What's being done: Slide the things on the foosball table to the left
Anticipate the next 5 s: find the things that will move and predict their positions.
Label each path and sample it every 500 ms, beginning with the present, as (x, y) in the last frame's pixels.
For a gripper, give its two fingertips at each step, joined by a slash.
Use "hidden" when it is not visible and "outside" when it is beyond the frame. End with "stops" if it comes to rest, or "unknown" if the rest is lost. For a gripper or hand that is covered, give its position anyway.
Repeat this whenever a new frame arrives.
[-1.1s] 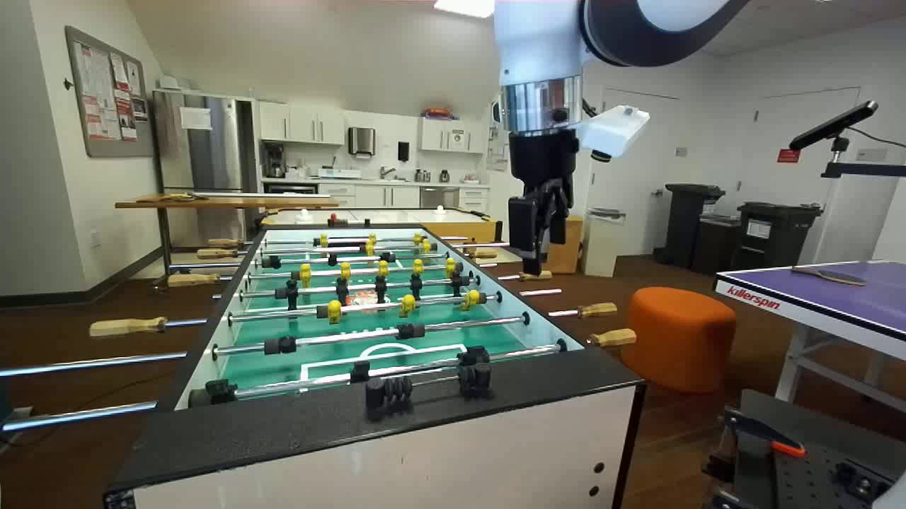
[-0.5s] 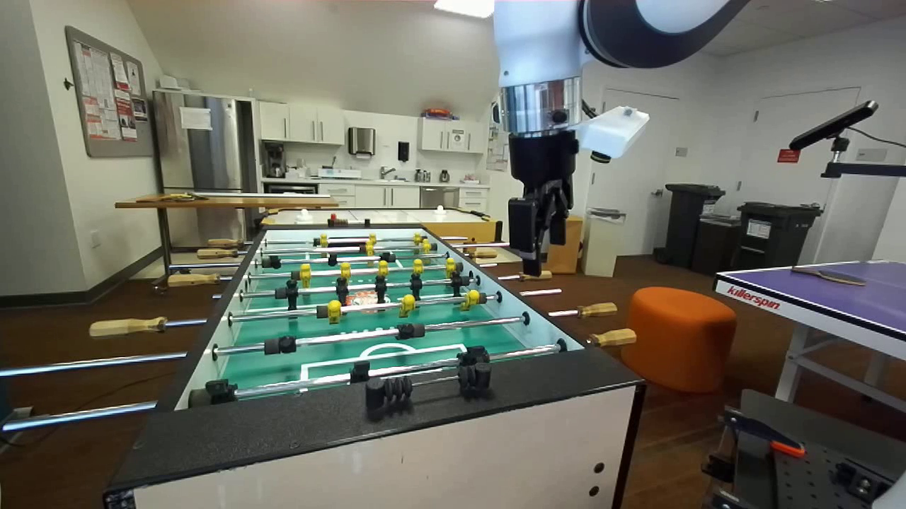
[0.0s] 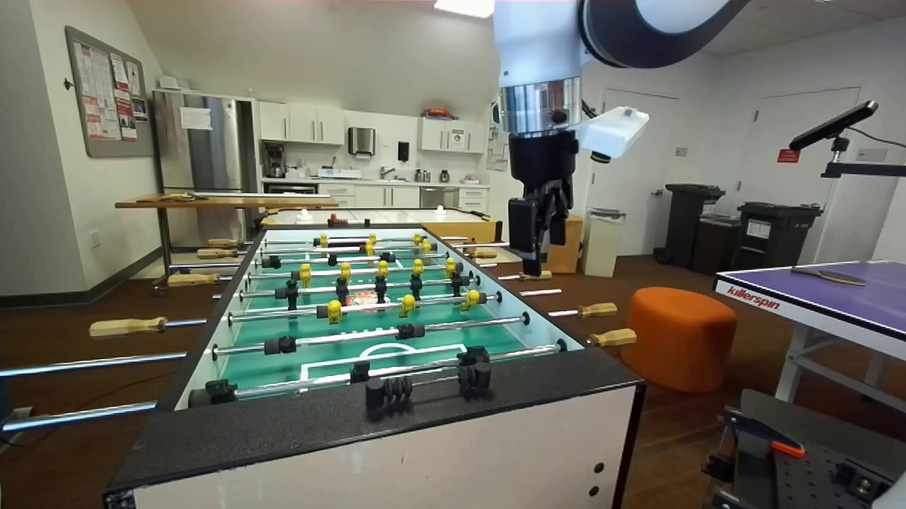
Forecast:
black score bead: (464, 380) (464, 380) (464, 380) (464, 380) (464, 380) (464, 380) (464, 380) (464, 380) (461, 381) (450, 382) (437, 385)
black score bead: (473, 379) (473, 379) (473, 379) (473, 379) (473, 379) (473, 379) (473, 379) (472, 379) (469, 379) (457, 381) (444, 383)
gripper: (555, 246)/(533, 274) (552, 267)/(519, 290) (515, 300)/(467, 313) (503, 312)/(451, 322) (499, 312)/(466, 318) (486, 328)/(484, 329) (488, 349)/(488, 349) (482, 363)/(481, 363) (473, 367)/(473, 367) (463, 367)/(462, 367) (449, 371)/(448, 371)

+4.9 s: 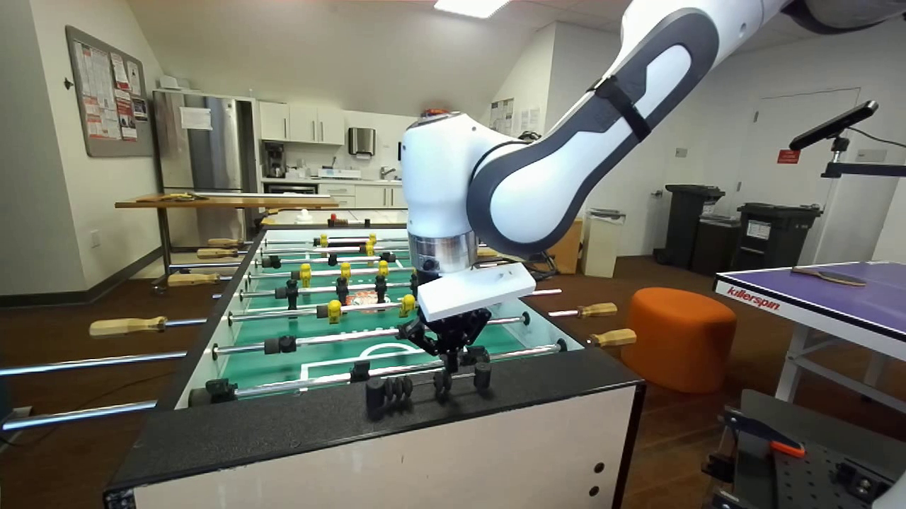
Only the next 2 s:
black score bead: (439, 385) (425, 386) (416, 387) stops
black score bead: (446, 383) (433, 385) (423, 386) stops
gripper: (451, 370)/(450, 370) (437, 375)/(436, 375) (425, 376)/(425, 376) (427, 370)/(426, 370) (442, 335)/(442, 336)

